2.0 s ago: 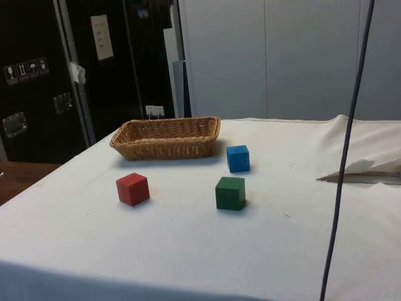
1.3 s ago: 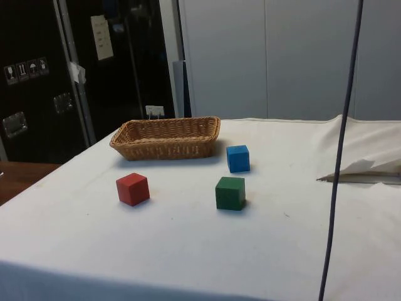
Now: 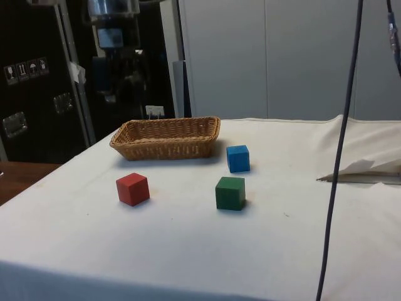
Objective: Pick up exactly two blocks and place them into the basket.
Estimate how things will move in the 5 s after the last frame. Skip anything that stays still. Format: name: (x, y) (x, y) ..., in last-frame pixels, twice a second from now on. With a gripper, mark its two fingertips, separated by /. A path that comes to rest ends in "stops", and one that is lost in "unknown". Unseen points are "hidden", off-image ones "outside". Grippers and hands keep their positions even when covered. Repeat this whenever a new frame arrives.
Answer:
red block: (133, 189) (133, 189) (133, 189) (133, 189) (133, 190) (131, 183) (129, 164) (126, 144) (129, 117) (139, 110) (154, 107)
robot gripper: (113, 115)/(140, 103) (124, 135)/(148, 124) (117, 161)/(142, 146) (119, 187)/(144, 170) (121, 202)/(143, 184) (123, 196)/(141, 180) (120, 176)/(138, 161) (117, 156)/(135, 142) (122, 129)/(137, 118) (133, 121)/(147, 111) (149, 118)/(159, 108)

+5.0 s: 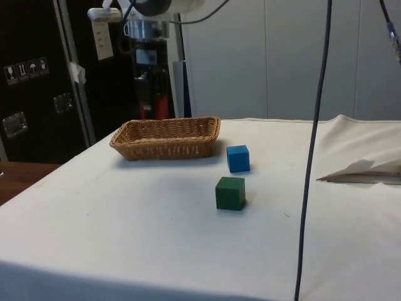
red block: (154, 107) (168, 110) (178, 117) (184, 126) (189, 135) stops
robot gripper: (149, 118)/(159, 108) (164, 121)/(173, 112) (175, 125)/(183, 116) (180, 132)/(188, 121) (185, 138)/(194, 127) (183, 129)/(193, 119) (181, 115)/(192, 108) (182, 98)/(194, 94) (186, 92)/(196, 88) (199, 91)/(206, 86) (218, 99)/(221, 91)

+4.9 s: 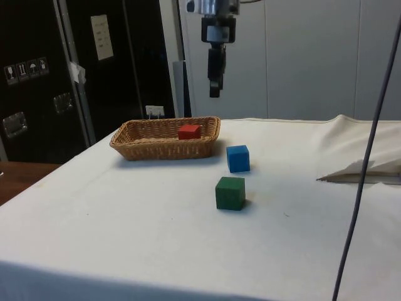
robot gripper: (214, 96)/(219, 88) (231, 113)/(233, 101) (239, 129)/(238, 116) (240, 148)/(239, 134) (241, 159)/(239, 144) (239, 160)/(237, 145) (237, 151)/(236, 137) (240, 150)/(236, 136) (242, 155)/(236, 142) (243, 160)/(238, 147) (242, 162)/(238, 151)

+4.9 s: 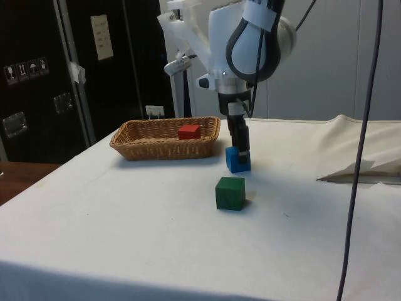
blue block: (238, 159) (235, 157) (228, 146) (218, 134) (204, 120) (182, 102) (163, 103) (163, 112) (163, 122) (160, 132) (161, 139)
robot gripper: (243, 162)/(239, 152) (240, 159)/(236, 148) (232, 149)/(229, 139) (221, 137)/(221, 128) (207, 122)/(209, 114) (184, 104)/(186, 97) (164, 106)/(167, 98) (164, 115)/(167, 107) (163, 124)/(167, 115) (160, 134)/(165, 125) (159, 139)/(166, 129)

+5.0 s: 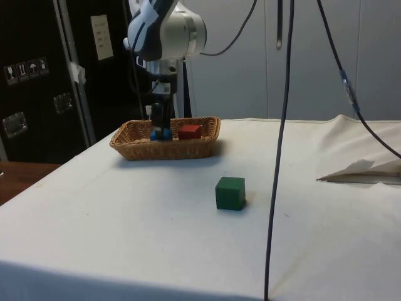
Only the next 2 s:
robot gripper: (159, 139)/(166, 129) (155, 133)/(165, 122) (151, 120)/(162, 112) (147, 107)/(159, 101) (143, 97)/(157, 92)

